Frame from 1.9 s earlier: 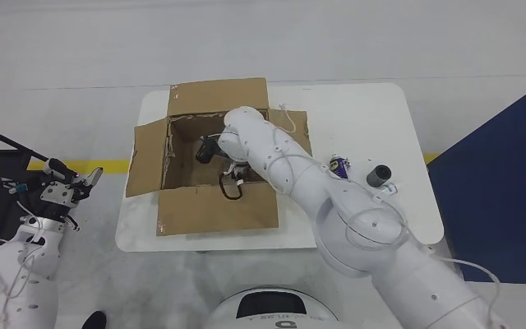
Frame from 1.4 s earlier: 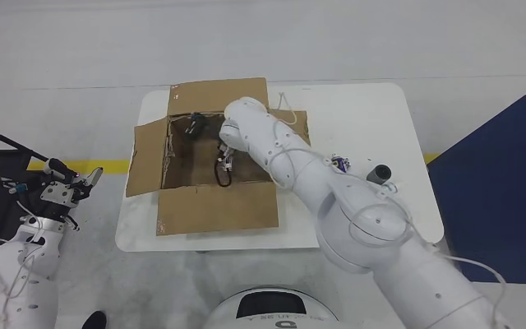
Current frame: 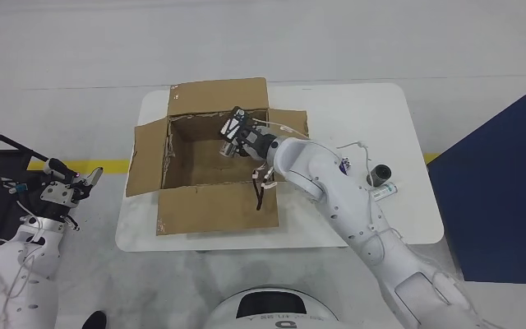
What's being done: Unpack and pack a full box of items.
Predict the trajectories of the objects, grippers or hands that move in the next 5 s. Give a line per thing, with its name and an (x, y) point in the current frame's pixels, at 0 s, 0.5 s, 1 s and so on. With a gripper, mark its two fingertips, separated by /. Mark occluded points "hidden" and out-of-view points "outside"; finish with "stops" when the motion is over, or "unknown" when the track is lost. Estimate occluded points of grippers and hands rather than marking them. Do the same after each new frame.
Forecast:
silver wire spool: (229, 149) (265, 141) (313, 137) (370, 164) (380, 187) (354, 195) (340, 200) (341, 199) (344, 202) (351, 215) (354, 226)
robot's right gripper: (231, 131)/(231, 130) (242, 126)/(243, 125) (329, 127)/(330, 127) (392, 159)/(393, 159) (401, 186)/(401, 186) (372, 194)/(373, 193) (348, 191)/(349, 191) (350, 188)/(353, 186) (347, 188)/(361, 183) (342, 186)/(380, 172) (340, 190)/(383, 173)

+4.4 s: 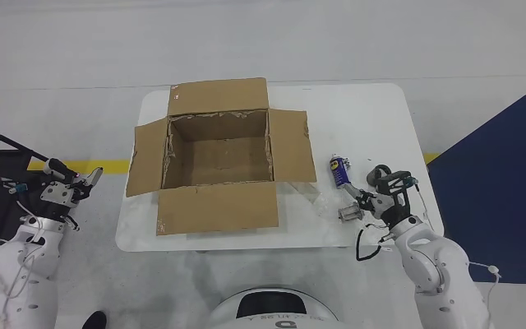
silver wire spool: (350, 213) (353, 225) (354, 229) (351, 221) (352, 218) (354, 218) hidden hidden hidden hidden hidden
robot's right gripper: (344, 184)/(376, 171) (340, 188)/(383, 172) (351, 226)/(386, 195) (341, 233)/(374, 203) (334, 224)/(367, 198) (341, 214)/(358, 200) (342, 190)/(362, 174) (264, 154)/(285, 134) (209, 134)/(230, 118) (216, 143)/(236, 132) (207, 148)/(246, 129)

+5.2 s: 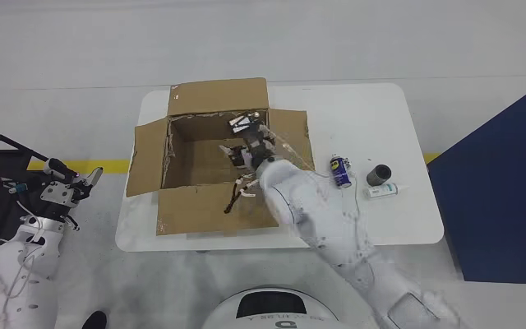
blue spray can: (339, 171) (339, 171) (339, 172) (339, 172) (338, 173) (355, 173) hidden hidden hidden (224, 170) (224, 170)
robot's right gripper: (218, 148)/(263, 126) (337, 158)/(374, 148) (334, 163)/(355, 157) (337, 175)/(356, 171) (332, 180)/(346, 176) (348, 180)/(363, 175) (287, 175)/(304, 164) (216, 165)/(229, 152) (203, 169)/(238, 138) (288, 163)/(338, 141) (366, 157)/(402, 159)

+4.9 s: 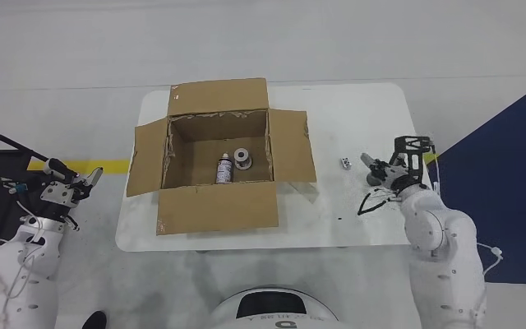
dark gray cylinder: (379, 175) (378, 175) (376, 172) (353, 163) (298, 160) hidden hidden hidden hidden (257, 178) (257, 178)
white bottle: (385, 190) (385, 190) (385, 192) (386, 203) (389, 204) (389, 204) (389, 204) (389, 204) (389, 204) hidden (389, 204)
robot's right gripper: (360, 154)/(394, 154) (366, 165)/(395, 166) (369, 168)/(388, 168) (353, 154)/(373, 150) (268, 164)/(290, 148) (208, 157)/(230, 141) (219, 152)/(237, 139) (229, 161)/(244, 149) (216, 169)/(255, 139) (307, 168)/(354, 150) (360, 190)/(402, 187)

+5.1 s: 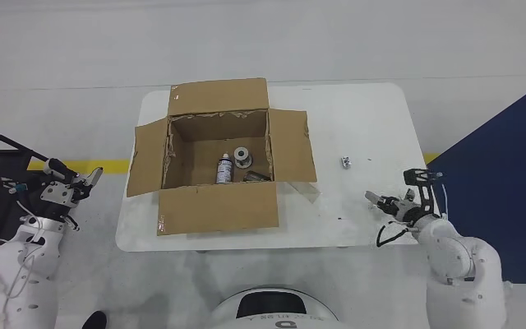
white bottle: (389, 204) (379, 203) (373, 203) (371, 202) (366, 186) (338, 158) (251, 143) (230, 156) stops
robot's right gripper: (364, 192)/(403, 193) (369, 189)/(399, 197) (368, 191)/(385, 192) (364, 193)/(376, 192) (366, 173)/(376, 173) (336, 149)/(347, 145) (245, 142)/(256, 134) (228, 148)/(237, 140) (224, 163)/(272, 138) (318, 161)/(367, 157) (331, 160)/(358, 159)

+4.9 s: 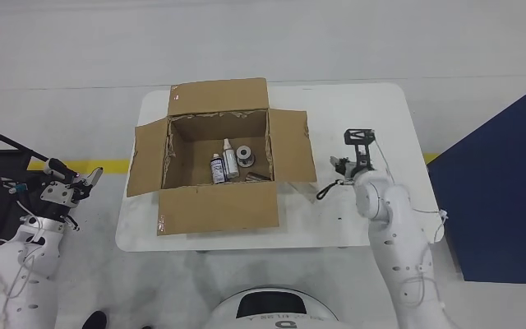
small metal part: hidden hidden (340, 161) (314, 158) (288, 154) hidden hidden hidden (242, 169) (242, 169) hidden
robot's left gripper: (55, 160)/(103, 169) (55, 160)/(103, 169) (55, 160)/(103, 169) (55, 160)/(103, 169) (55, 160)/(103, 169) (55, 160)/(103, 169) (55, 160)/(103, 169) (60, 161)/(109, 170) (62, 165)/(112, 175) (61, 169)/(109, 177) (75, 172)/(121, 183)
robot's right gripper: (330, 158)/(361, 158) (338, 159)/(360, 160) (349, 160)/(350, 160) (346, 152)/(347, 152) (289, 153)/(290, 153) (236, 158)/(237, 157) (231, 161)/(273, 136) (325, 147)/(366, 143) (301, 166)/(339, 149) (282, 165)/(311, 141) (260, 171)/(299, 145)

